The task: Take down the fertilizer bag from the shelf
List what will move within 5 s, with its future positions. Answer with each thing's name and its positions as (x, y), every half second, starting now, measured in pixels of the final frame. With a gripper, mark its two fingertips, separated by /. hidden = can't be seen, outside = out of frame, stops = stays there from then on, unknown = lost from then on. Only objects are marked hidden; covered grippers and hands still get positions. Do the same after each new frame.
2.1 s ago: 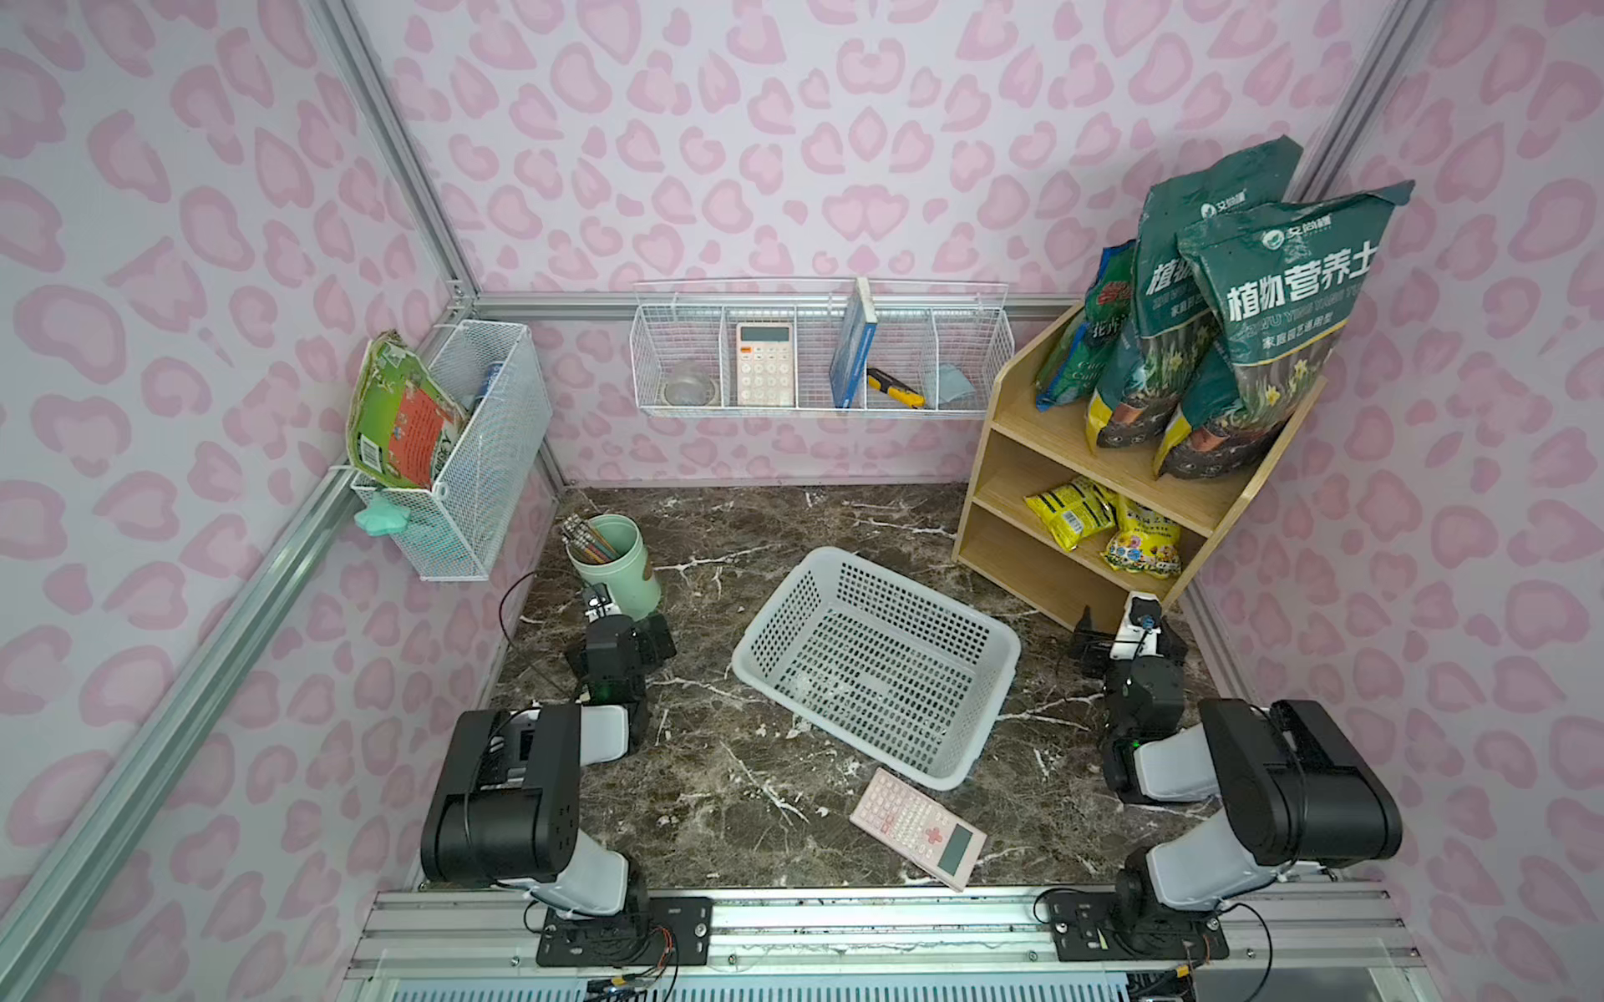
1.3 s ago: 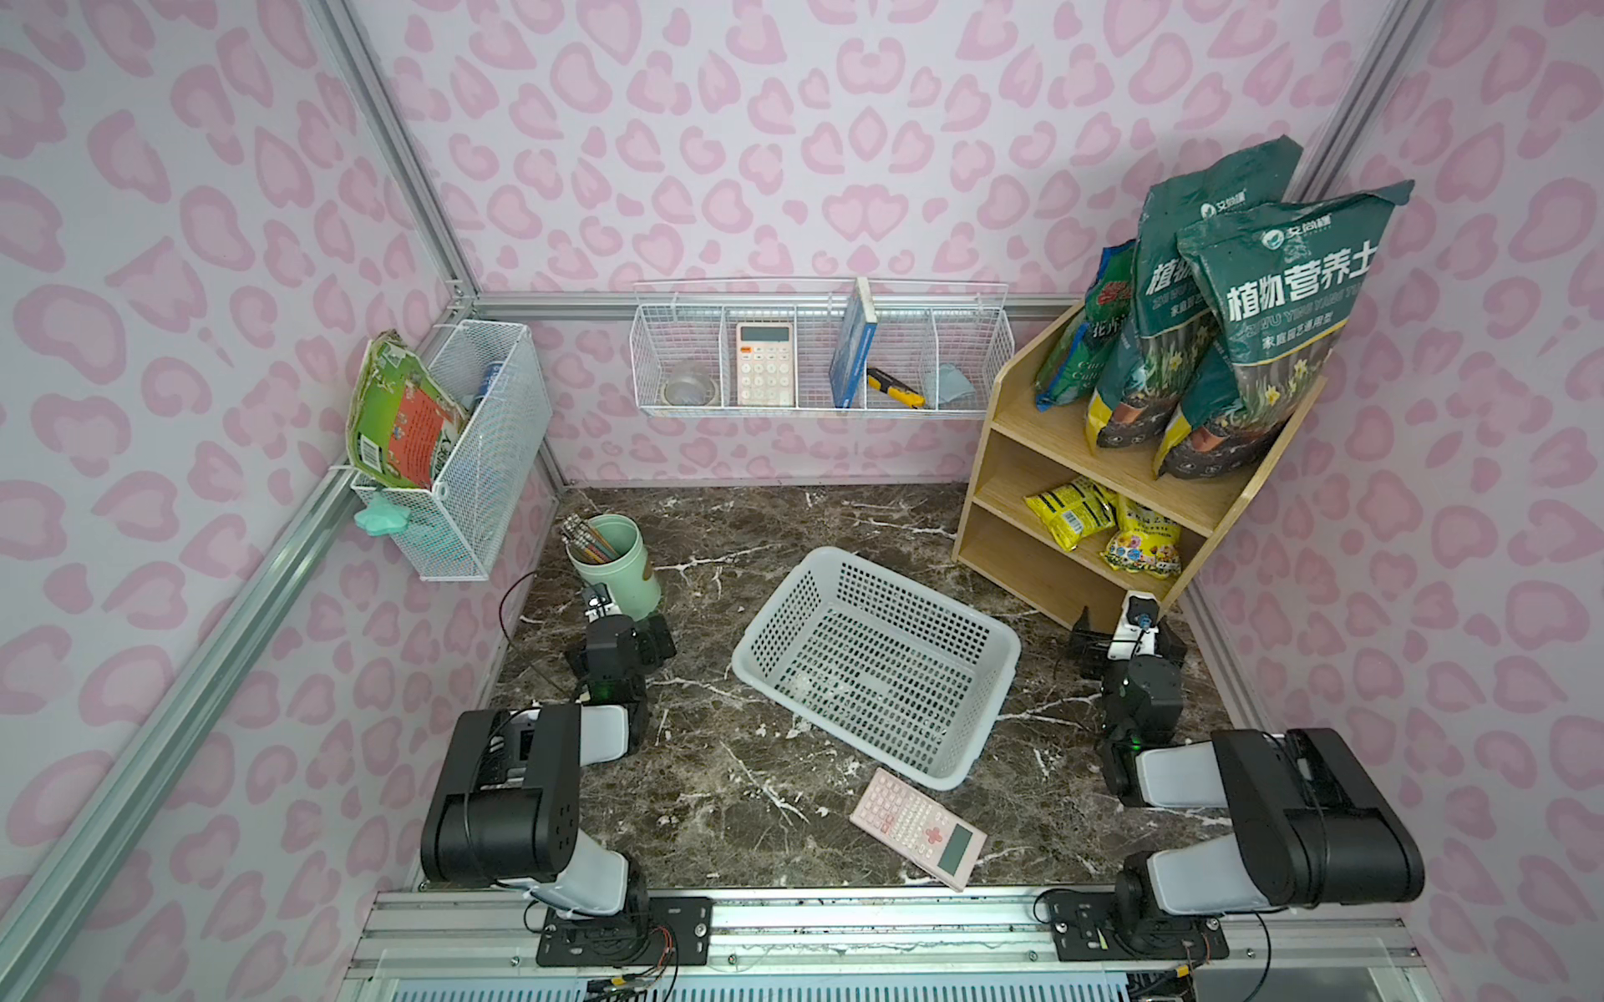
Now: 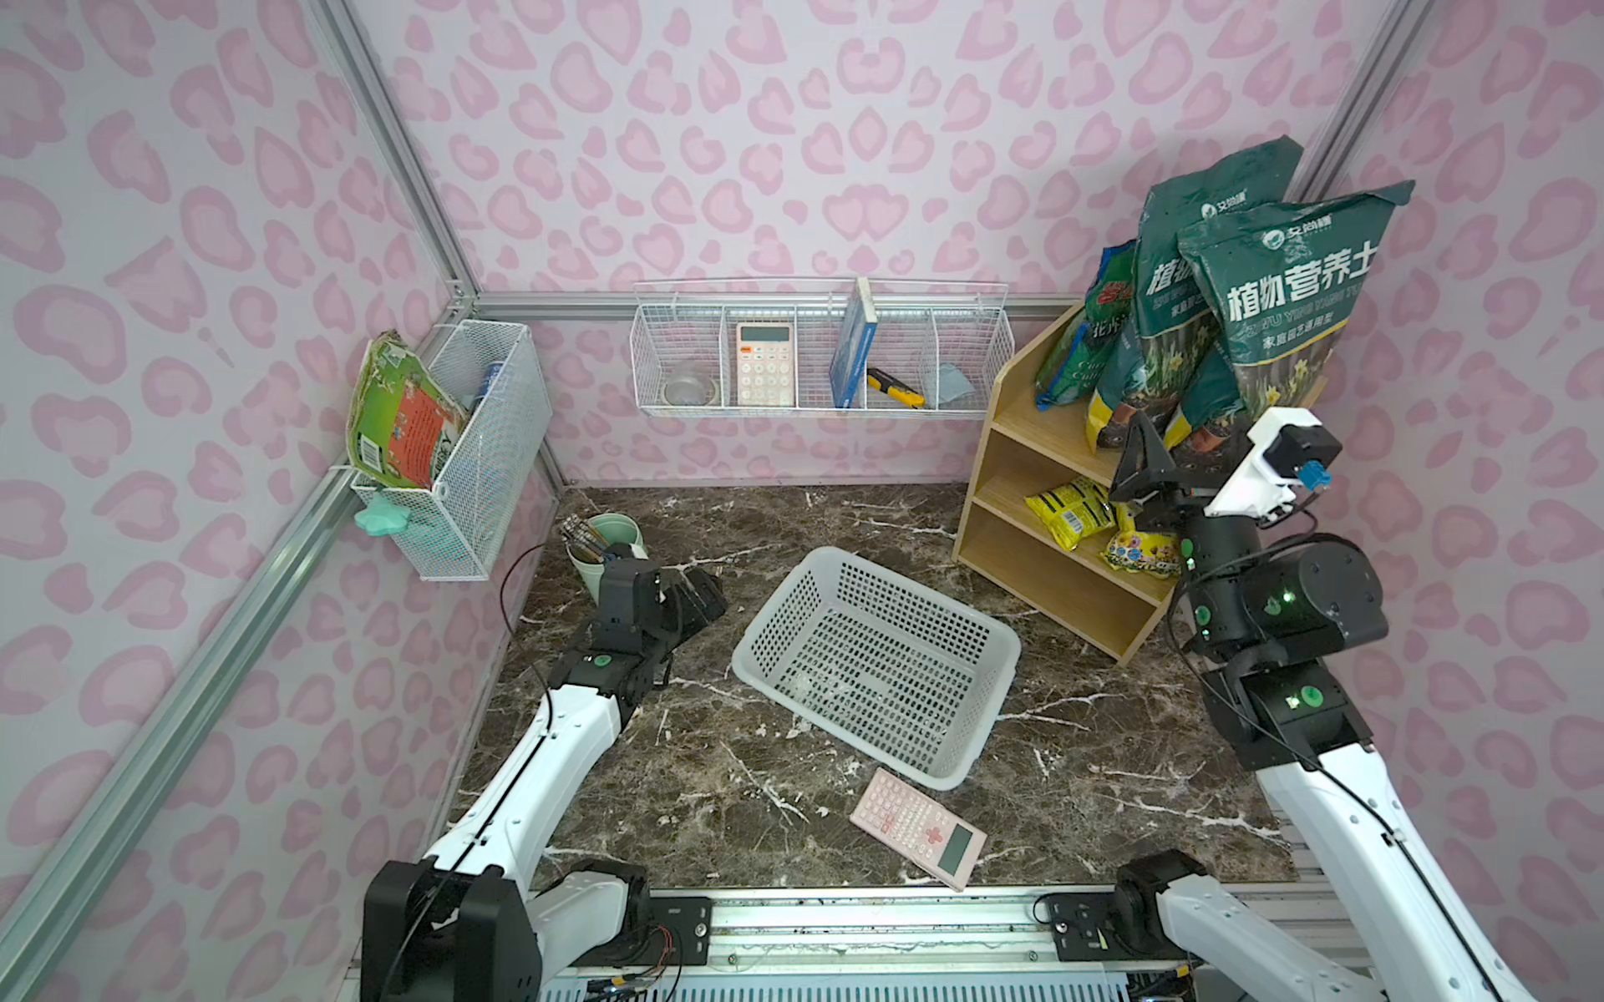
large dark green fertilizer bag: (1266, 326) (1263, 322) (1260, 319) (1262, 329) (1256, 346) (1251, 363) (1109, 424) (942, 491) (843, 540) (791, 556) (786, 557)
robot's left gripper: (668, 616)/(718, 580) (682, 629)/(734, 593) (675, 632)/(728, 595) (672, 632)/(725, 594) (677, 632)/(730, 595) (680, 632)/(730, 592) (650, 644)/(701, 597) (618, 658)/(669, 604) stops
robot's right gripper: (1136, 413)/(1232, 418) (1246, 356)/(1353, 382) (1227, 343)/(1329, 361) (1214, 365)/(1319, 379) (1246, 354)/(1290, 359) (1240, 393)/(1244, 393) (1100, 467)/(1103, 467) (948, 522)/(951, 522) (846, 571)/(848, 570) (791, 583)/(794, 582) (748, 603)/(793, 586)

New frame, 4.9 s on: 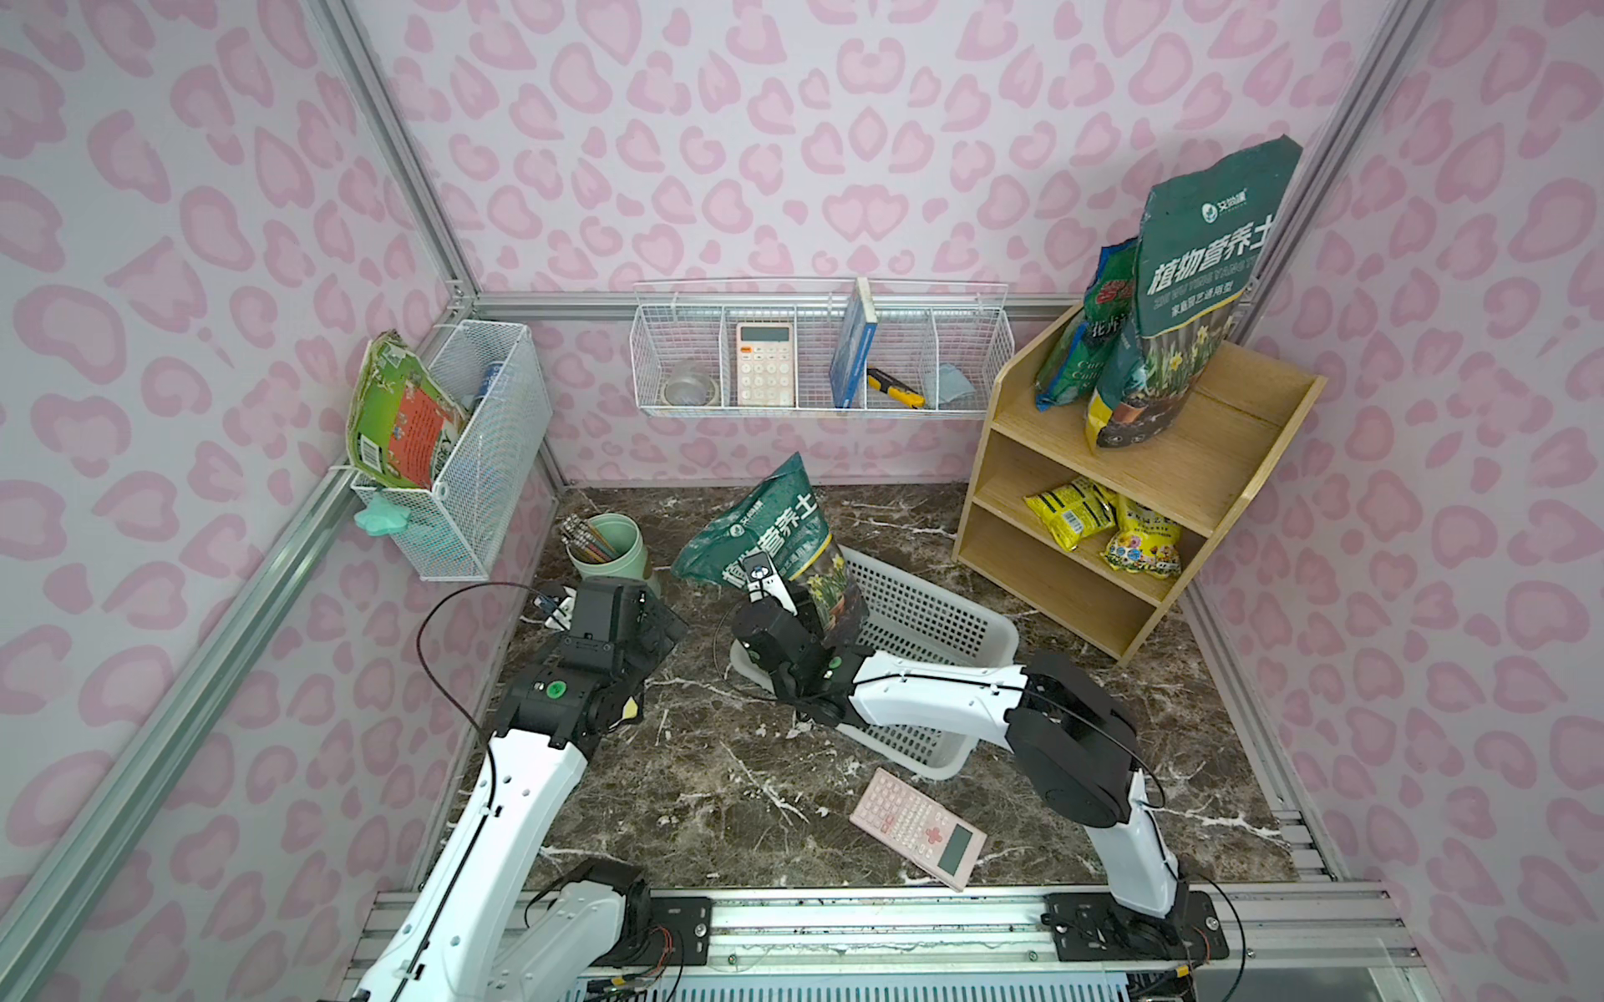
large dark green fertilizer bag: (1188, 291) (1188, 291) (1188, 291) (1188, 291) (1187, 290) (1181, 285) (1195, 283) (1219, 281) (1201, 330) (1130, 395) (949, 493)
green and blue fertilizer bag: (1088, 326) (1088, 326) (1088, 326) (1088, 326) (1087, 326) (1080, 326) (1084, 325) (1100, 321) (1132, 389) (1148, 398) (1148, 398)
robot's right gripper: (751, 598)/(787, 586) (779, 581)/(840, 560) (847, 546)/(911, 535) (1046, 387)/(1126, 409) (1121, 333)/(1217, 355) (1133, 335)/(1227, 347) (1105, 360)/(1196, 368) (1168, 324)/(1185, 327) (1144, 378)/(1148, 379) (1085, 441)/(1089, 441) (950, 521)/(953, 520)

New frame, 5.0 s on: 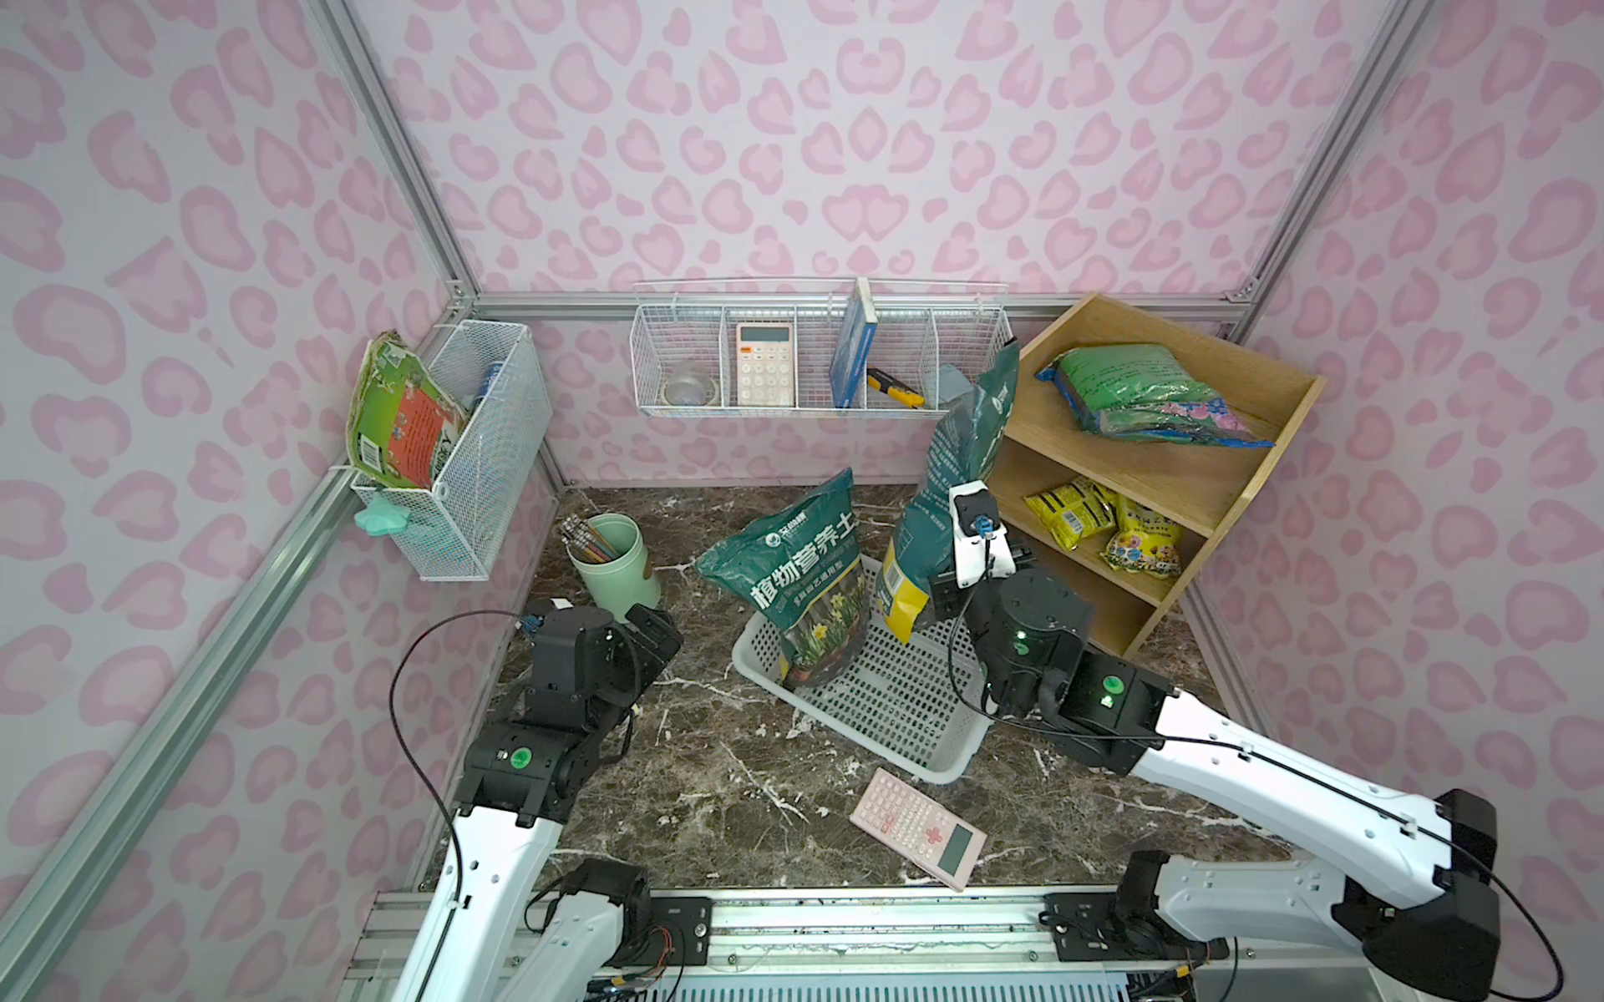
large dark green fertilizer bag: (797, 576) (797, 576) (783, 568) (774, 564) (776, 564) (786, 567) (788, 567) (777, 558) (759, 544) (769, 549) (774, 553)
large dark green fertilizer bag: (950, 491) (932, 526) (885, 554) (852, 565) (843, 577) (893, 601) (875, 601) (842, 588) (822, 574) (835, 581) (851, 600)
robot's right gripper: (955, 516)/(958, 515) (924, 557)/(927, 556) (874, 592)/(876, 591) (838, 603)/(840, 602) (803, 628)/(835, 612) (839, 592)/(907, 570) (842, 568)/(852, 565) (782, 576)/(785, 575) (764, 555)/(766, 554) (750, 558)/(797, 539) (768, 543)/(839, 517)

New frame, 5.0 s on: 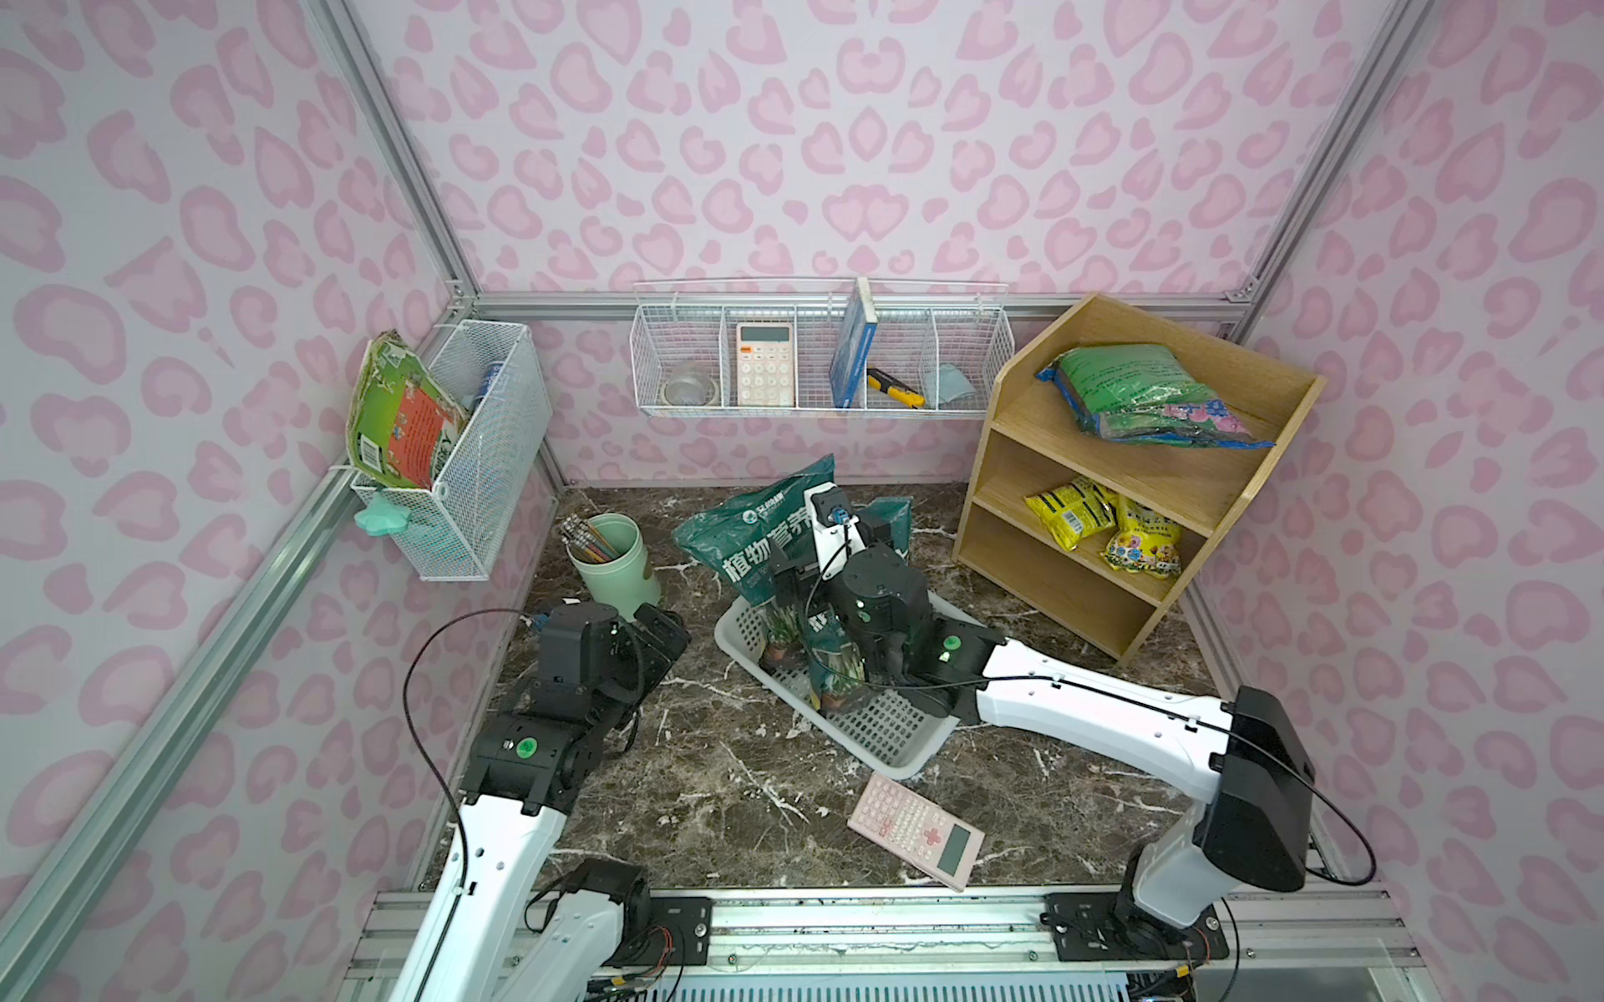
green and blue fertilizer bag: (1148, 398) (1148, 398) (1148, 398) (1148, 398) (1146, 396) (1145, 398) (1110, 456) (1040, 579) (1007, 602) (989, 626) (995, 627)
robot's right gripper: (771, 540)/(844, 513) (907, 465)/(987, 460) (1051, 399)/(1124, 430) (1088, 411)/(1139, 461) (1113, 417)/(1124, 432) (1130, 414)/(1131, 415) (1099, 411)/(1101, 412) (1065, 479)/(1068, 479) (1006, 544)/(1008, 544) (980, 553)/(982, 553) (962, 564)/(964, 564)

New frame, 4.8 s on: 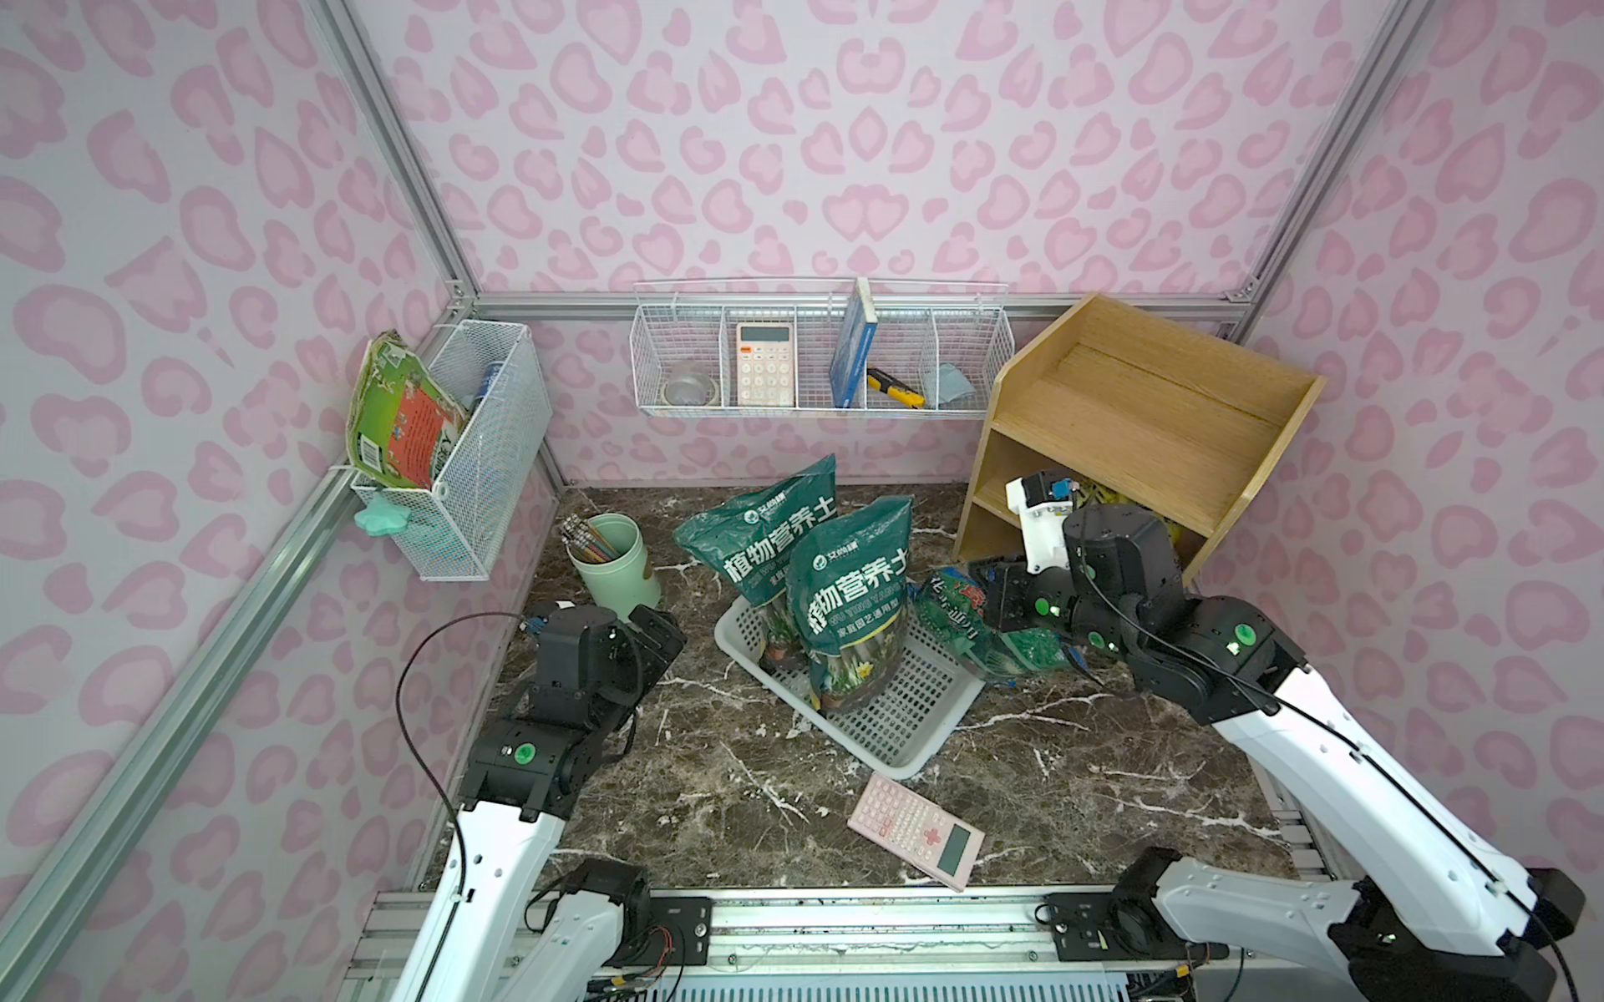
large dark green fertilizer bag: (852, 601) (852, 601) (852, 601) (851, 601) (846, 599) (841, 598) (834, 592) (835, 592) (823, 584) stops
green and blue fertilizer bag: (993, 626) (998, 629) (1015, 626) (945, 633) (908, 638) (906, 662) (905, 658) (916, 629) (902, 667) stops
robot's right gripper: (969, 567)/(971, 567) (999, 558)/(1001, 557) (1007, 575)/(1009, 573) (887, 603)/(887, 600) (930, 566)/(930, 564) (902, 595)/(902, 593) (879, 614)/(880, 613) (931, 545)/(933, 543) (872, 617)/(872, 615) (842, 633)/(854, 609) (904, 610)/(961, 570)

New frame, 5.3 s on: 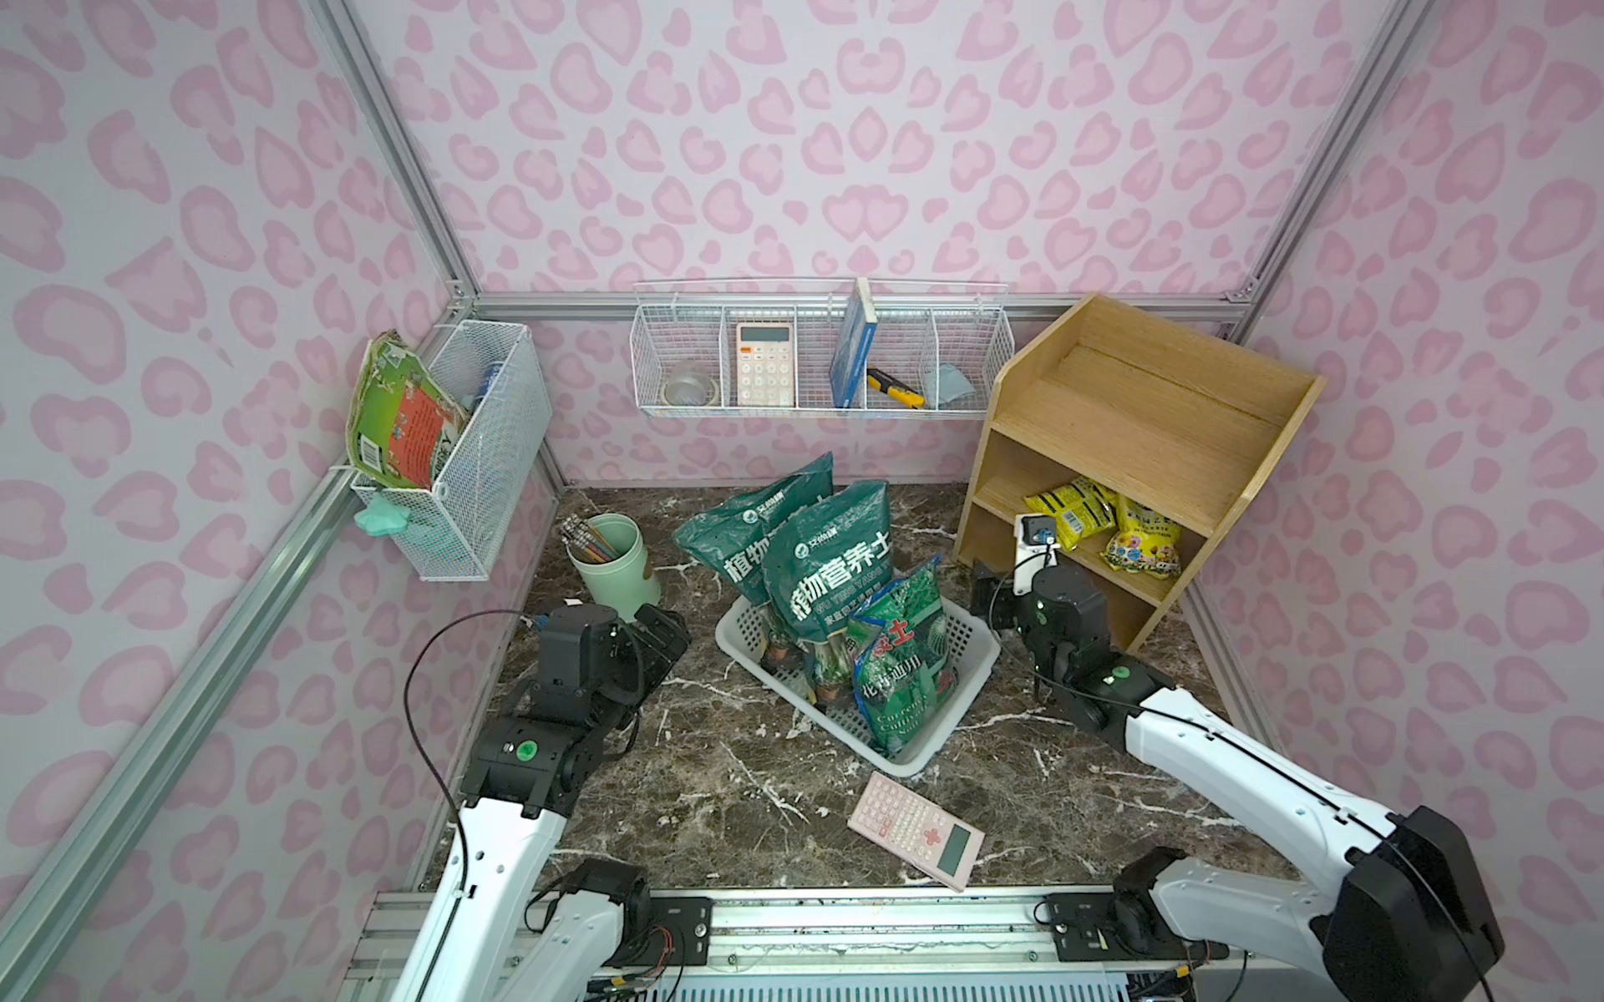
small yellow packet: (1070, 514) (1070, 514) (1071, 513) (1074, 507) (1061, 519) (1042, 537) (1025, 556) (974, 596) (931, 633) (926, 653) (939, 655)
robot's right gripper: (976, 561)/(1037, 557) (1056, 565)/(1109, 587) (1052, 535)/(1093, 557) (1063, 526)/(1093, 544) (1068, 531)/(1072, 532) (1049, 531)/(1052, 532) (1035, 547)/(1038, 546) (976, 592)/(977, 590) (952, 623)/(952, 621) (930, 632)/(930, 631) (940, 614)/(941, 613)

